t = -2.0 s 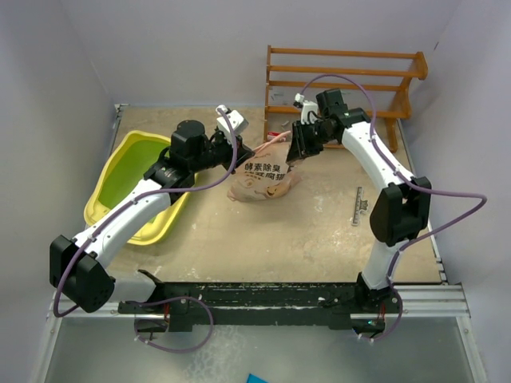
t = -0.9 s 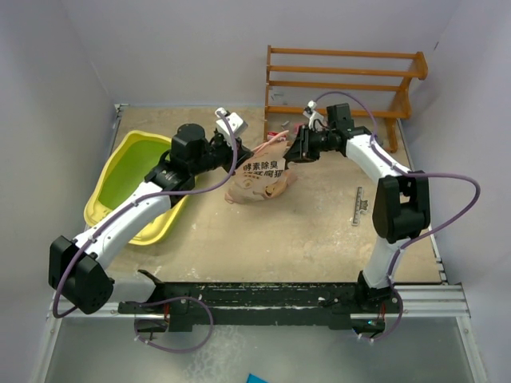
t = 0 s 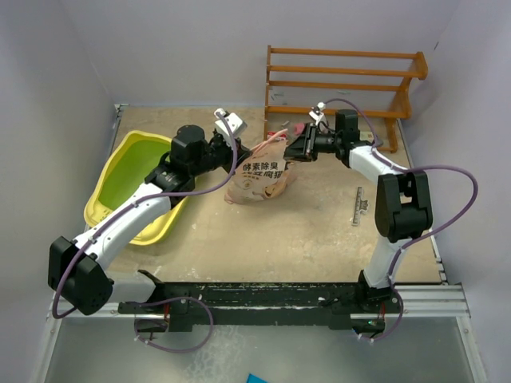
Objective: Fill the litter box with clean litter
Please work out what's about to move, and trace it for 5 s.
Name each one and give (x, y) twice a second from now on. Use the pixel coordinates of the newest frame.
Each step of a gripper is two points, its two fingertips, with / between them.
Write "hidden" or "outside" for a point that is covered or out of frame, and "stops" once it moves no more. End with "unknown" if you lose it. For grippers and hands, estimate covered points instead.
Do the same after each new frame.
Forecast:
metal scoop: hidden (281, 163) (289, 160) (296, 158) (301, 157) (305, 161) (309, 159) (313, 161) (315, 160) (317, 156) (320, 149)
robot's left gripper: (252, 152)/(252, 152) (251, 152)/(251, 152) (250, 154)/(251, 155) (246, 147)/(252, 154) (239, 144)/(246, 151) (233, 143)/(240, 150) (232, 146)/(239, 153) (228, 149)/(235, 156) (226, 151)/(233, 158) (224, 153)/(231, 161) (221, 158)/(228, 165)
robot's right gripper: (280, 155)/(282, 156) (292, 152)/(293, 154) (308, 152)/(308, 154) (316, 149)/(316, 151) (323, 150)/(324, 152) (325, 156)/(326, 160) (335, 154)/(336, 158) (339, 159)/(339, 162) (342, 160)/(342, 164) (344, 160)/(343, 164) (347, 153)/(346, 157)

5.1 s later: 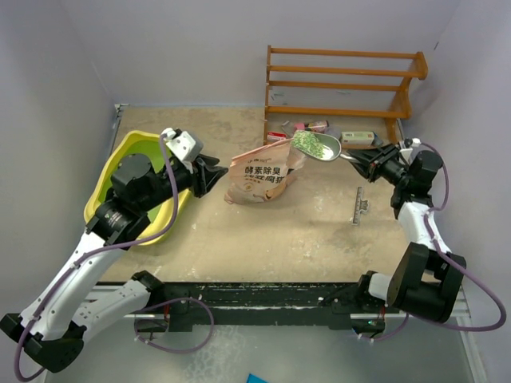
metal scoop: (321, 148) (321, 131) (310, 118) (281, 110) (251, 106) (218, 112) (186, 125) (162, 146) (154, 157) (149, 158) (152, 146)
robot's left gripper: (220, 160)/(227, 167) (218, 167)/(223, 172) (218, 169)/(221, 172) (215, 172)/(218, 175) (210, 171)/(214, 174) (210, 171)/(214, 174) (207, 172)/(211, 175) (204, 173)/(207, 177) (203, 174)/(207, 178) (205, 177)/(208, 180) (206, 179)/(210, 183)
robot's right gripper: (348, 150)/(347, 154) (354, 134)/(353, 138) (338, 120)/(337, 124) (310, 110)/(310, 114) (276, 103)/(276, 107) (244, 106)/(245, 109) (209, 115)/(211, 118) (182, 134)/(184, 136) (171, 145)/(173, 146) (171, 144)/(173, 144) (171, 133)/(174, 132)

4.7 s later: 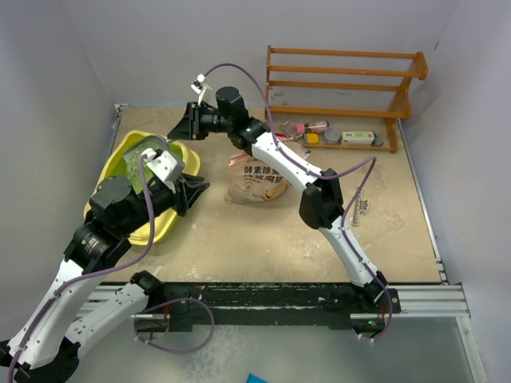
metal scoop: (147, 153) (156, 140) (161, 134) (158, 134) (156, 133) (173, 121) (246, 80) (327, 108) (313, 133) (305, 144) (300, 145)
robot's left gripper: (205, 178)/(209, 181) (208, 181)/(212, 184) (209, 182)/(213, 185) (208, 183)/(212, 187) (207, 183)/(212, 188) (206, 181)/(214, 189) (217, 168)/(227, 178) (239, 137)/(252, 156) (249, 158)/(255, 170) (249, 163)/(249, 163) (246, 162)/(246, 162)
robot's right gripper: (169, 137)/(171, 136) (174, 128)/(177, 127) (177, 125)/(180, 123) (166, 137)/(169, 134) (165, 129)/(168, 124) (179, 121)/(182, 117) (272, 71)/(278, 68) (341, 107)/(348, 105) (329, 126)/(334, 125) (315, 131)/(320, 130) (310, 130)/(315, 130)

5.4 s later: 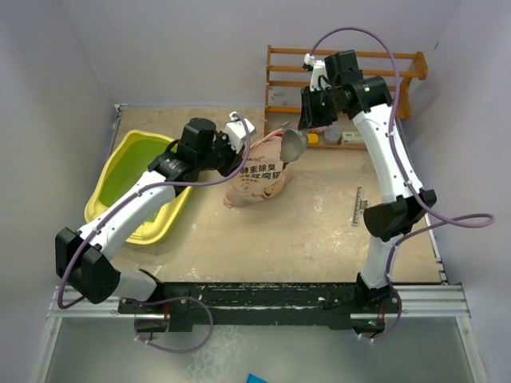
metal scoop: (294, 144) (292, 149) (290, 153) (289, 155) (288, 156) (287, 158) hidden hidden hidden hidden hidden
robot's right gripper: (300, 127)/(305, 126) (292, 139)/(296, 138) (284, 145)/(288, 144) (282, 148)/(286, 147) (281, 150)/(285, 149) (279, 153)/(283, 152) (276, 157)/(280, 156) (273, 161)/(276, 160) (269, 163)/(272, 163) stops

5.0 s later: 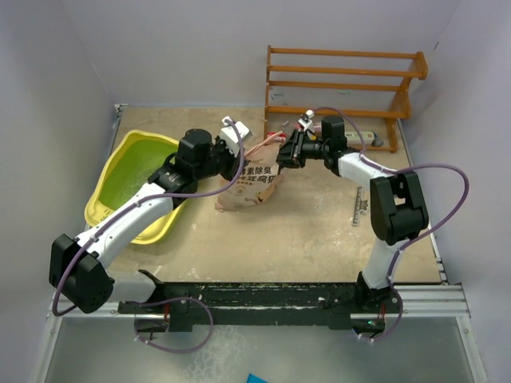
metal scoop: hidden hidden (276, 164) (280, 165) (285, 162) (289, 163) (291, 162) (301, 159) (304, 163) (306, 159) (309, 143)
robot's left gripper: (247, 160)/(248, 162) (243, 158)/(246, 160) (241, 157)/(245, 161) (239, 156)/(242, 160) (238, 158)/(242, 161) (235, 157)/(239, 162) (234, 157)/(238, 162) (233, 157)/(237, 162) (231, 161)/(235, 165) (228, 161)/(232, 166) (225, 165)/(230, 170)
robot's right gripper: (268, 160)/(269, 162) (272, 156)/(273, 159) (286, 152)/(287, 155) (294, 156)/(295, 159) (305, 154)/(306, 157) (311, 156)/(311, 159) (313, 158)/(313, 162) (324, 156)/(323, 160) (329, 163)/(329, 167) (332, 161)/(331, 165) (336, 150)/(335, 154)

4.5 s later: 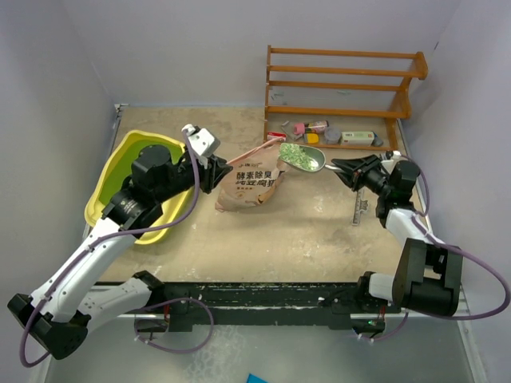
metal scoop: (307, 159) (309, 142) (293, 129) (262, 118) (230, 110) (193, 122) (166, 134) (155, 152) (159, 158) (158, 156) (160, 147)
robot's left gripper: (228, 161)/(232, 166) (225, 165)/(230, 170) (223, 166)/(228, 171) (223, 167)/(227, 172) (222, 169)/(227, 174) (220, 173)/(225, 178) (216, 177)/(221, 182) (213, 179)/(217, 185) (214, 182)/(219, 187) stops
robot's right gripper: (332, 160)/(331, 164) (336, 149)/(335, 153) (332, 130)/(331, 134) (294, 118)/(294, 122) (255, 104)/(255, 108) (219, 112)/(220, 116) (190, 124)/(191, 127) (177, 139)/(179, 141) (181, 142)/(183, 142) (178, 139)/(180, 139) (177, 133)/(179, 132)

